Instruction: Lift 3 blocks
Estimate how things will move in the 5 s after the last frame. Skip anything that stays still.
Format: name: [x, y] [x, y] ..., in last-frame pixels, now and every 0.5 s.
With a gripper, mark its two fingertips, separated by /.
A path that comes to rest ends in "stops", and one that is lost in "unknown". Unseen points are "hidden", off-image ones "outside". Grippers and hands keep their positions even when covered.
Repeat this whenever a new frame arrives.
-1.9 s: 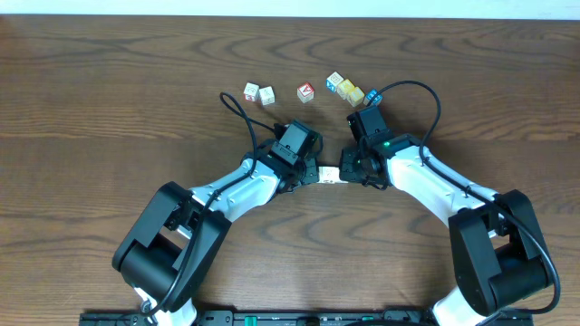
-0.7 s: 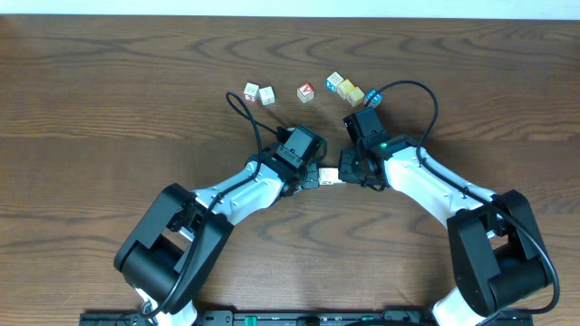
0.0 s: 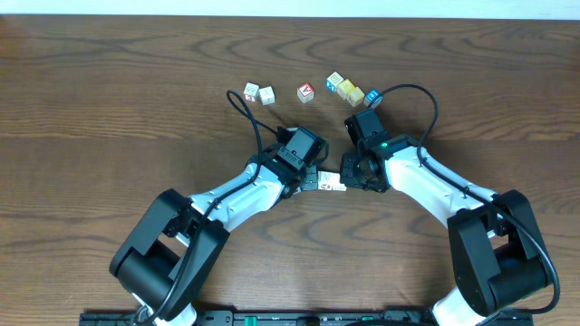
robot's left gripper: [300, 174]/[305, 174] [298, 174]/[306, 174] [296, 176]/[306, 175] [294, 179]/[305, 178] [288, 179]/[308, 177] [280, 179]/[309, 176] [280, 179]/[310, 176] [280, 180]/[310, 177] [284, 180]/[314, 177] [278, 178]/[308, 175] [259, 172]/[291, 167]
robot's right gripper: [348, 177]/[357, 179] [348, 177]/[360, 179] [350, 177]/[361, 179] [349, 175]/[363, 177] [353, 176]/[373, 179] [354, 177]/[387, 180] [355, 179]/[394, 182] [356, 183]/[398, 185] [360, 180]/[402, 183] [362, 173]/[404, 176] [388, 167]/[434, 174]

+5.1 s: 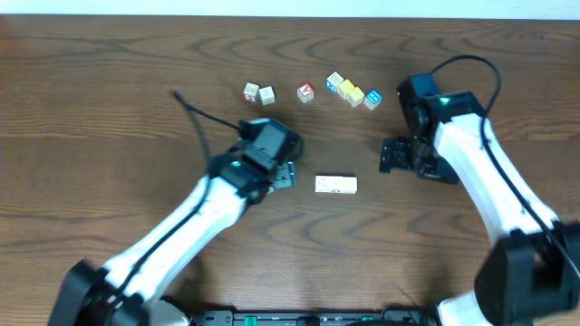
robot's left gripper: [249, 171]/[281, 164] [214, 173]/[248, 161] stops
robot's right gripper: [392, 171]/[439, 178] [397, 189]/[451, 195] [396, 193]/[450, 198] [396, 193]/[450, 199] [407, 163]/[461, 170] [431, 180]/[481, 189] [426, 181]/[474, 184] [421, 185]/[469, 185] [417, 181]/[467, 177] [410, 186]/[458, 181] [409, 187]/[457, 182]

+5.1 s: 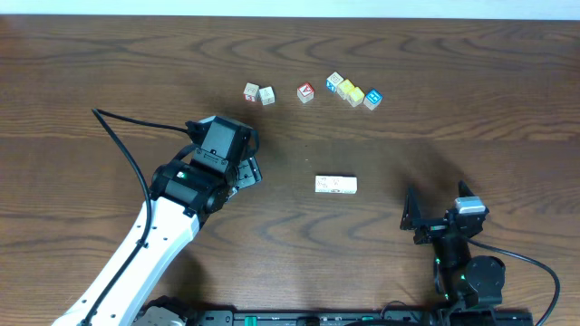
robot's left gripper: [214, 174]/[247, 162] [214, 174]/[248, 162] [209, 178]/[244, 169] [196, 180]/[230, 181] [171, 190]/[207, 192] [158, 186]/[194, 186] [159, 184]/[195, 185] [151, 185]/[189, 186] stops

